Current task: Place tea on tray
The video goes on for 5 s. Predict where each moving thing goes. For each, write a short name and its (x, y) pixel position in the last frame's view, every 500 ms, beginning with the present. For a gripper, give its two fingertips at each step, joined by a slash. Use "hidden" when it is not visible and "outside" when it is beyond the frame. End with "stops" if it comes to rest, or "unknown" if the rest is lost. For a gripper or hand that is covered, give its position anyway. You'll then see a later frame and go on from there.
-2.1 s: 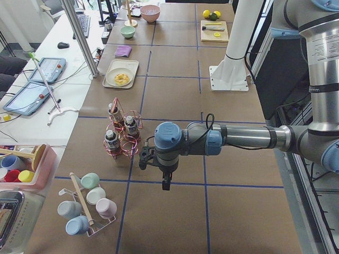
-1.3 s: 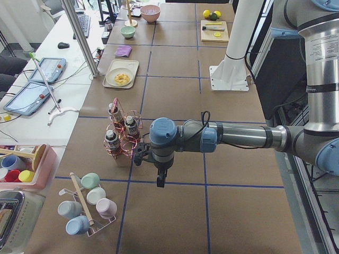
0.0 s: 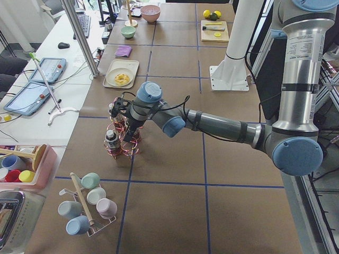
tea bottle with white cap: (132, 128) (132, 128) (132, 128) (132, 128) (132, 128) (131, 126) (129, 124) (128, 122) (134, 110) (140, 99) (146, 87)
robot's left gripper: (126, 137)/(131, 122) (128, 125)/(130, 112) (128, 126)/(129, 114) (129, 125)/(130, 116) (129, 123)/(129, 118) (128, 121)/(129, 116) (125, 119)/(126, 114) (124, 117)/(125, 112) (126, 108)/(127, 103) (131, 92)/(132, 87) (140, 77)/(141, 72)

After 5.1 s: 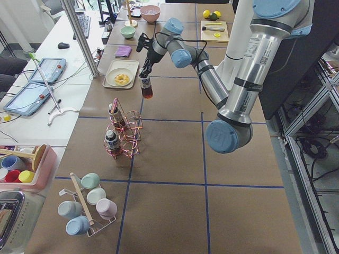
tea bottle with white cap: (146, 86) (157, 75) (159, 72) (161, 70) (163, 67) stops
robot's left gripper: (142, 75)/(143, 71) (155, 66)/(155, 62) (158, 58)/(158, 55) (161, 58)/(161, 55) (161, 58)/(162, 53) (163, 57)/(165, 48) (160, 77)/(162, 68) (152, 103)/(156, 93) (140, 144)/(146, 129) (145, 176)/(150, 157) (153, 184)/(156, 165)
robot's right gripper: (175, 1)/outside (175, 1)/outside (175, 1)/outside (175, 1)/outside (175, 1)/outside (175, 1)/outside (174, 1)/outside (173, 1)/outside (170, 2)/outside (168, 3)/outside (165, 6)/(162, 2)

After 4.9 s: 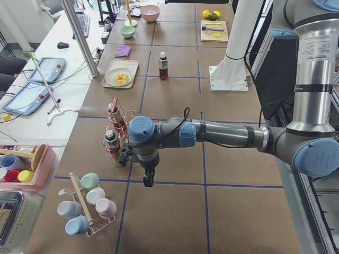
robot's right gripper: (165, 5)/(162, 1) (161, 8)/(159, 4) (160, 12)/(158, 8) (158, 17)/(156, 13) (157, 25)/(156, 21) (156, 31)/(156, 27) (156, 39)/(156, 34) (159, 44)/(158, 38) (158, 49)/(157, 42) (159, 53)/(159, 46) (160, 59)/(160, 51)

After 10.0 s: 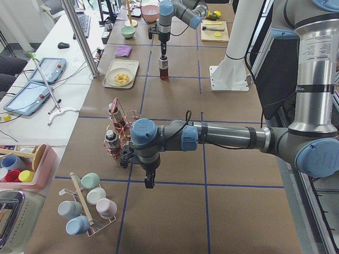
tea bottle with white cap: (164, 67) (162, 65) (160, 64) (158, 63) (156, 61) (152, 58) (147, 56) (140, 53) (131, 52) (127, 52) (127, 55)
robot's right gripper: (162, 59)/(162, 55) (162, 58)/(162, 55) (160, 55)/(159, 52) (159, 55)/(159, 52) (156, 52)/(156, 49) (155, 51)/(155, 48) (150, 47)/(150, 44) (136, 42)/(136, 39) (125, 39)/(125, 36) (123, 42)/(123, 39) (123, 45)/(124, 42)

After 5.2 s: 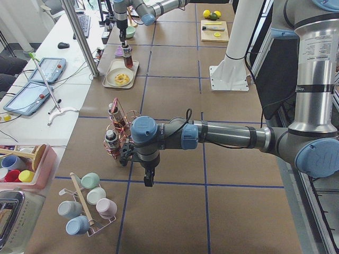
robot's left gripper: (151, 183)/(154, 164) (151, 183)/(154, 164) (151, 184)/(154, 165) (152, 185)/(154, 165) (151, 184)/(154, 165) (151, 185)/(154, 165) (152, 185)/(155, 166) (158, 191)/(160, 171) (158, 189)/(161, 170) stops
robot's right gripper: (123, 45)/(124, 43) (123, 46)/(124, 40) (119, 38)/(120, 31) (125, 26)/(125, 20) (140, 13)/(138, 8) (157, 8)/(154, 3) (170, 5)/(168, 0) (173, 5)/(171, 1) stops

